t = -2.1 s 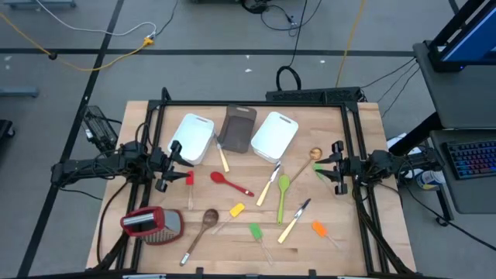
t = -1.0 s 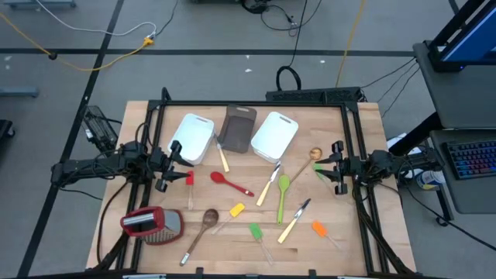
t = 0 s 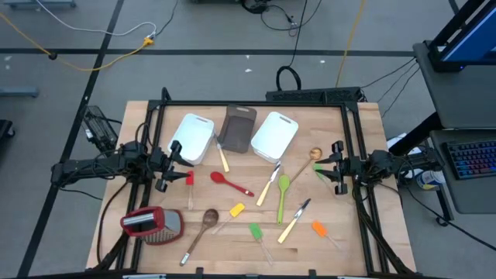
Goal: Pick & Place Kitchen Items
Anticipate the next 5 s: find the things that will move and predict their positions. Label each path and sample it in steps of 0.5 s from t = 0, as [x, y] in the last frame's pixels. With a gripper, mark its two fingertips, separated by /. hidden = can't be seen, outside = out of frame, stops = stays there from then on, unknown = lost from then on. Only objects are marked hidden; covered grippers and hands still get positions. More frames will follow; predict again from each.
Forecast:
robot's left gripper: [194, 167]/[191, 176] [194, 167]/[191, 176] [194, 167]/[191, 176] [194, 167]/[191, 176] [194, 164]/[192, 173] [194, 162]/[192, 170] [194, 150]/[194, 158] [189, 143]/[189, 151] [201, 140]/[202, 148] [216, 139]/[217, 147] [225, 154]/[225, 162]
robot's right gripper: [315, 171]/[315, 165] [315, 171]/[315, 165] [315, 171]/[315, 165] [315, 171]/[315, 165] [315, 171]/[315, 165] [315, 171]/[315, 165] [315, 171]/[315, 165] [316, 171]/[315, 164] [319, 167]/[319, 160] [325, 163]/[325, 155] [316, 167]/[316, 155]

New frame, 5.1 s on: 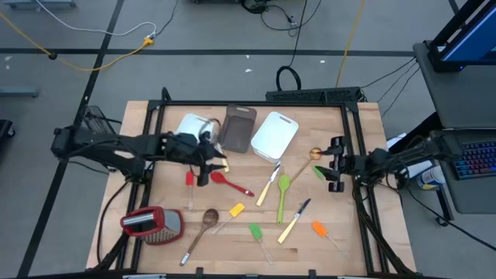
red spoon: [231, 184] [231, 184] [231, 184] [231, 183] [233, 182] [235, 180] [222, 157] [209, 138] [201, 135] [196, 137] [193, 140]
robot's left gripper: [227, 159]/[227, 167] [237, 176]/[236, 184] [238, 180]/[236, 191] [236, 183]/[234, 190] [237, 185]/[237, 186] [239, 180]/[239, 180] [228, 154]/[228, 155] [214, 134]/[215, 134] [202, 128]/[203, 129] [199, 135]/[200, 135] [197, 138]/[198, 139]
robot's right gripper: [314, 168]/[315, 156] [303, 170]/[304, 159] [301, 165]/[303, 154] stops

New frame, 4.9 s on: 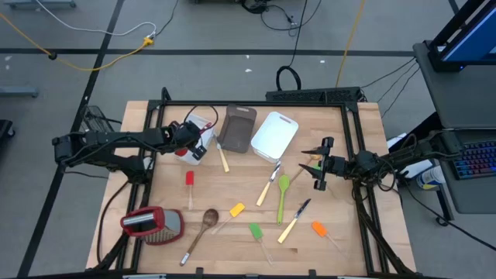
white plastic tray: [193, 139] [194, 139] [189, 137] [188, 136] [188, 134] [188, 132] [188, 132] [187, 133] [185, 133] stops
robot's left gripper: [197, 138]/[197, 138] [196, 137]/[199, 139] [192, 135]/[194, 138] [191, 135]/[193, 138] [191, 132]/[192, 132] [191, 129]/[191, 129] [188, 133]/[188, 133] [191, 132]/[195, 136] [189, 134]/[191, 137] [202, 124]/[204, 127] [210, 121]/[213, 124]
robot's right gripper: [300, 163]/[302, 151] [300, 162]/[302, 151] [300, 163]/[302, 151] [300, 163]/[302, 151] [300, 163]/[302, 151] [300, 162]/[302, 151] [300, 162]/[302, 151] [300, 163]/[302, 151] [300, 163]/[302, 151] [293, 165]/[294, 155] [297, 173]/[297, 163]

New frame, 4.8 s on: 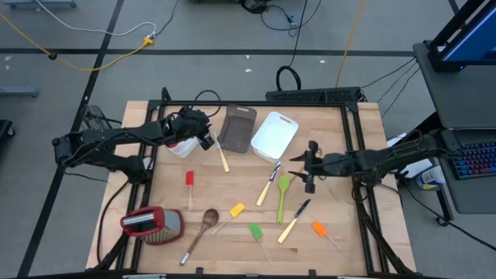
small light wooden spoon: [305, 165] [305, 165] [305, 165] [306, 166] [301, 164] [289, 161] [275, 160] [268, 157] [266, 157] [264, 157] [262, 155]
robot's left gripper: [210, 121]/[212, 124] [212, 120]/[214, 123] [212, 119]/[214, 122] [212, 120]/[214, 123] [218, 126]/[220, 129] [231, 138]/[232, 142] [234, 140]/[235, 150] [236, 140]/[237, 150] [246, 144]/[247, 156] [251, 147]/[252, 157] [253, 148]/[253, 157]
robot's right gripper: [289, 170]/[291, 160] [300, 169]/[301, 160] [302, 169]/[303, 161] [302, 171]/[302, 170] [299, 166]/[299, 165] [282, 164]/[282, 163] [270, 159]/[270, 158] [267, 156]/[267, 156] [263, 158]/[263, 157] stops

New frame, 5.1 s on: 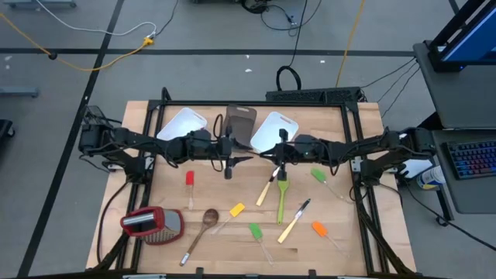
small light wooden spoon: [262, 155] [261, 153] [258, 150] [237, 144] [211, 134] [197, 131] [185, 132] [178, 133] stops
robot's left gripper: [253, 150]/[253, 157] [255, 151]/[255, 152] [253, 148]/[253, 149] [235, 144]/[235, 145] [210, 132]/[210, 132] [200, 126]/[201, 126] [186, 119]/[186, 119] [181, 121]/[181, 121] [183, 127]/[186, 129] [182, 126]/[188, 130] [190, 126]/[196, 130]

